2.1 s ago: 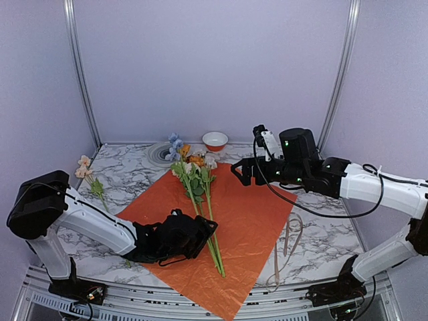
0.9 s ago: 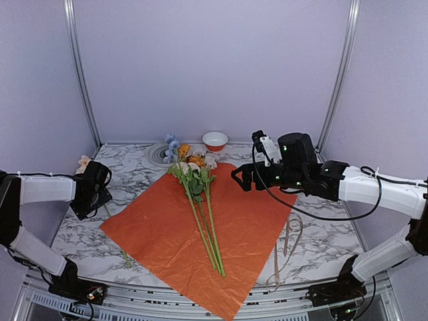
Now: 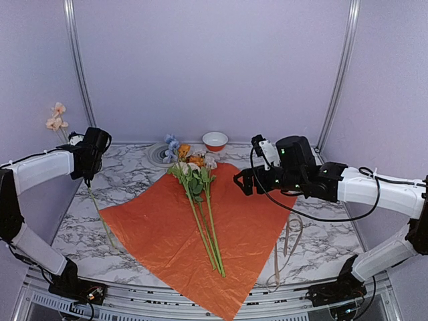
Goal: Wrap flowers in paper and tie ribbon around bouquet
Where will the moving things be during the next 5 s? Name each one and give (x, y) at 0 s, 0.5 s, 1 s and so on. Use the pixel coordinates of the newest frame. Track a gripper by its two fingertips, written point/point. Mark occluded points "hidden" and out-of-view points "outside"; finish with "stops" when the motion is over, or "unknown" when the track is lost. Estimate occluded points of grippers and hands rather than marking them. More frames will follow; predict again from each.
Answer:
peach flower stem: (78, 160) (77, 124) (167, 173) (197, 187) (210, 191) (211, 191) (213, 192) (215, 192) (220, 193) stops
robot's left gripper: (78, 166)/(79, 166) (80, 131)/(81, 131) (180, 179)/(181, 179) (208, 178)/(208, 178) (199, 183)/(212, 179) (160, 177)/(178, 174) (139, 211)/(157, 210) (145, 215)/(162, 214) (141, 210)/(158, 210) (166, 193)/(184, 202) (214, 284)/(208, 310)
robot's right gripper: (235, 179)/(258, 172) (237, 184)/(260, 175) (248, 186)/(272, 179) (250, 193)/(274, 186) (249, 195)/(270, 189) (251, 190)/(258, 188) (255, 194)/(255, 194) (266, 202)/(266, 202) (270, 205)/(270, 205) (260, 191)/(263, 190) (243, 206)/(246, 205)

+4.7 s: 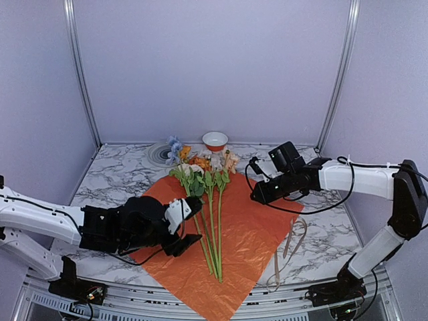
orange wrapping paper: (203, 231) (203, 231) (203, 231) (203, 231) (202, 229) (201, 224) stops
robot's left gripper: (188, 218)/(201, 238) (217, 291)/(209, 316) (223, 302)/outside (226, 306)/(219, 317) (218, 305)/(218, 305) (218, 269)/(218, 269) (210, 255)/(210, 255) (210, 252)/(210, 252) (198, 238)/(204, 257) (192, 256)/(198, 277) (186, 264)/(192, 285)
robot's right gripper: (251, 198)/(254, 196) (241, 209)/(245, 208) (241, 212)/(244, 210) (242, 214)/(246, 212) (242, 214)/(245, 213) (232, 223)/(236, 221) (233, 242)/(235, 237) (230, 262)/(231, 258) (230, 259)/(230, 259) (227, 254)/(227, 254) (227, 252)/(227, 252)

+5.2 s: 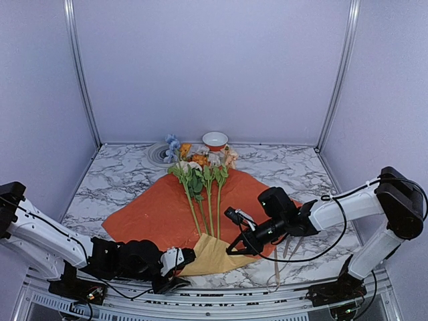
robot's left gripper: (184, 270)/(189, 285) (177, 281)/(181, 295) (184, 247)/(193, 265) (181, 240)/(198, 254) (193, 252)/(194, 252) (188, 255)/(188, 255) (186, 253)/(189, 256) (218, 240)/(229, 252) (203, 253)/(209, 259) (199, 258)/(205, 263) (199, 257)/(205, 261)
robot's right gripper: (227, 252)/(227, 252) (232, 246)/(232, 246) (229, 246)/(229, 246) (230, 245)/(230, 245) (232, 243)/(232, 243) (236, 250)/(240, 249) (244, 252)/(244, 252) (244, 250)/(244, 250) (244, 250)/(244, 250) (246, 235)/(250, 233) (226, 259)/(227, 257)

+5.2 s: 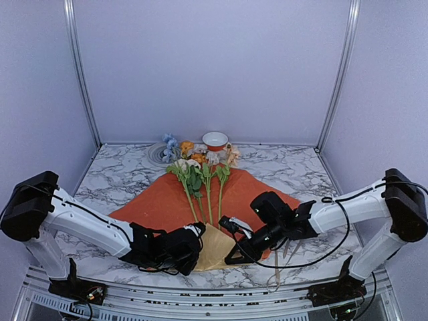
robot's left gripper: (192, 256)/(195, 258) (192, 253)/(196, 256) (201, 256)/(204, 260) (178, 265)/(180, 266) (146, 259)/(149, 260) (202, 242)/(208, 246) (203, 246)/(208, 249) stops
robot's right gripper: (226, 263)/(227, 261) (223, 260)/(225, 259) (226, 256)/(228, 255) (229, 256)/(231, 256) (232, 257)/(233, 256) (233, 257)/(234, 256) (234, 256)/(236, 255) (265, 226)/(276, 222) (251, 249)/(251, 249) (265, 256)/(265, 256) (262, 248)/(275, 248)

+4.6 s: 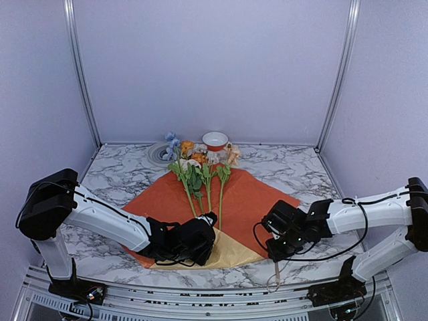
robot's left gripper: (204, 246)/(209, 248) (204, 246)/(209, 248) (204, 245)/(209, 248) (206, 239)/(212, 243) (223, 241)/(229, 246) (220, 246)/(225, 251) stops
robot's right gripper: (269, 256)/(272, 255) (259, 251)/(273, 253) (237, 250)/(246, 249) (233, 259)/(237, 259) (236, 258)/(240, 258) (248, 251)/(258, 251) (264, 203)/(293, 205) (255, 251)/(267, 258) (256, 257)/(265, 263) (257, 254)/(264, 260) (259, 258)/(259, 258)

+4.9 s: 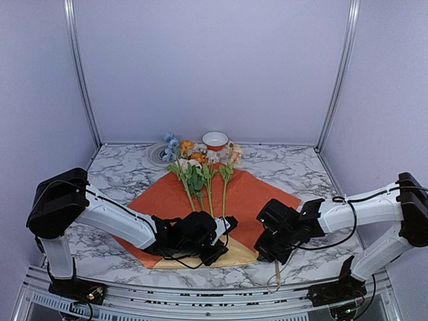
orange wrapping paper: (201, 217) (197, 215) (193, 213) (190, 213) (187, 215) (185, 214) (182, 214) (178, 216) stops
robot's left gripper: (221, 246)/(225, 251) (223, 243)/(228, 247) (224, 242)/(228, 245) (219, 241)/(225, 245) (206, 236)/(215, 242) (175, 241)/(189, 248) (174, 247)/(181, 250) (176, 248)/(176, 248) (169, 244)/(179, 247) (153, 231)/(169, 232) (175, 231)/(186, 229)
robot's right gripper: (258, 258)/(258, 258) (250, 243)/(250, 243) (231, 232)/(231, 232) (221, 236)/(221, 236) (217, 233)/(217, 233) (222, 245)/(222, 245) (215, 242)/(215, 242) (195, 246)/(195, 246) (189, 254)/(189, 254) stops

